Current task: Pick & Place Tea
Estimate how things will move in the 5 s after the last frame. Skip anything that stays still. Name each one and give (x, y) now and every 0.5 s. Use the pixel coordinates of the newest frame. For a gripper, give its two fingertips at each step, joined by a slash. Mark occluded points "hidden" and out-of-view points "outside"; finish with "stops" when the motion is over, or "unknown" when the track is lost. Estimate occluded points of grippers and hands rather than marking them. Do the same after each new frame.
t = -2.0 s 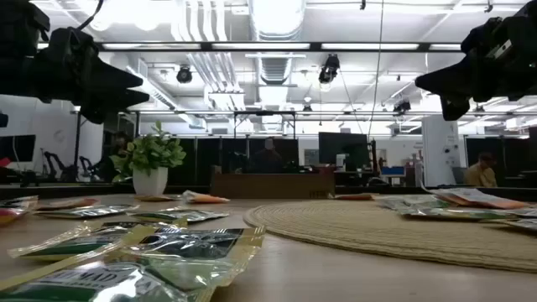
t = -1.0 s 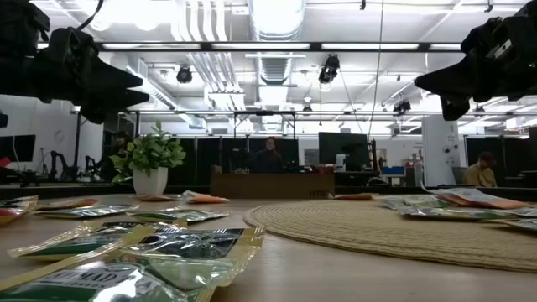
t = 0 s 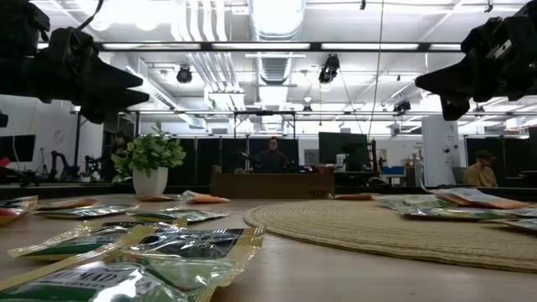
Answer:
robot's right gripper: (415, 84)/(415, 84) (411, 57)/(411, 57) (417, 63)/(417, 63) outside outside outside outside (444, 39)/(439, 46) (467, 91)/(454, 103) (468, 136)/(458, 145) (468, 160)/(457, 168)

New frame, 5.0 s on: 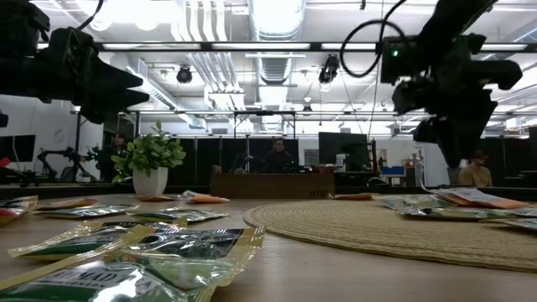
white and orange tea packet: (482, 198) (488, 199) (503, 196) (465, 183) (392, 163) (319, 143) (305, 154) (306, 162) (305, 168) (307, 173) (308, 176)
robot's right gripper: (468, 160)/(457, 168) (483, 189)/(474, 196) (490, 193)/(489, 194) (451, 151)/(451, 151) (359, 132)/(359, 132) (320, 132)/(320, 132) (306, 143)/(306, 143) (307, 151)/(307, 151) (305, 157)/(305, 157) (312, 165)/(312, 165) (310, 165)/(310, 165)

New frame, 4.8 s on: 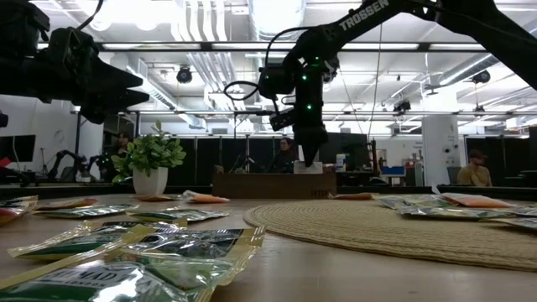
white and orange tea packet: (473, 200) (473, 200) (473, 200) (473, 200) (473, 200) (473, 200) (473, 200) (473, 200) (473, 200) (473, 199) (452, 191)
robot's right gripper: (309, 165)/(309, 165) (311, 165)/(311, 165) (312, 167)/(311, 163) (312, 147)/(312, 142) (320, 93)/(319, 96) (376, 87)/(369, 96) (430, 128)/(414, 135) (441, 153)/(420, 159) (451, 184)/(429, 188) (446, 189)/(436, 191) (447, 182)/(446, 182)

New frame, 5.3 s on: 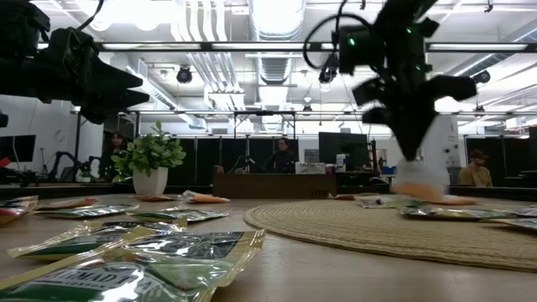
white and orange tea packet: (420, 180) (360, 144) (337, 131) (323, 143) (317, 152) (313, 159) (311, 166) (312, 171) stops
robot's right gripper: (409, 158)/(409, 158) (356, 118)/(356, 118) (341, 110)/(341, 110) (319, 123)/(319, 123) (317, 142)/(317, 142) (313, 146)/(313, 146) (304, 147)/(304, 147) (307, 157)/(307, 157) (306, 160)/(306, 160) (309, 155)/(301, 149) (311, 126)/(309, 122)

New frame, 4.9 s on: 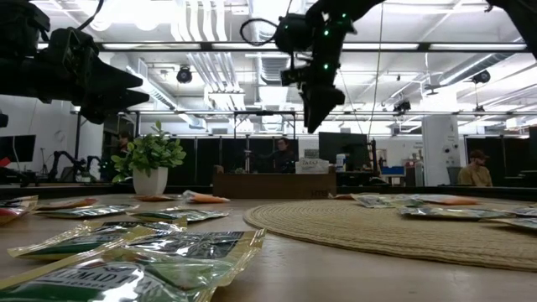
white and orange tea packet: (444, 200) (444, 200) (444, 200) (444, 200) (444, 200) (444, 200) (441, 199) (433, 197) (379, 176) (332, 153) (318, 152)
robot's right gripper: (311, 132)/(307, 126) (331, 115)/(325, 118) (377, 119)/(367, 125) (426, 152)/(411, 157) (426, 178)/(411, 180) (430, 189)/(413, 191) (433, 204)/(421, 205) (420, 197)/(420, 197) (378, 161)/(378, 161) (334, 130)/(334, 130) (319, 139)/(319, 139)

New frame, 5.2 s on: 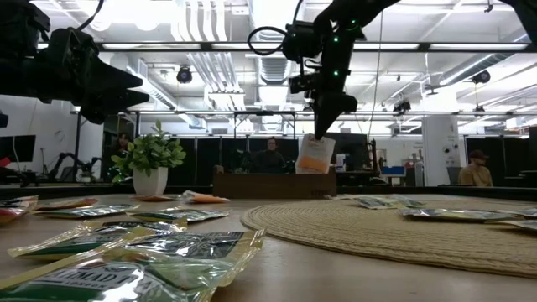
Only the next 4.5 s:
white and orange tea packet: (315, 154) (317, 155) (317, 158) (318, 161) (318, 165) (320, 165) (321, 165) (321, 165) (321, 166) (321, 173)
robot's right gripper: (319, 138)/(319, 138) (321, 138)/(321, 138) (322, 144)/(322, 144) (318, 147)/(318, 147) (329, 155)/(329, 155) (326, 153)/(326, 153) (324, 152)/(324, 152) (320, 149)/(320, 149) (320, 151)/(320, 151) (323, 154)/(318, 152)

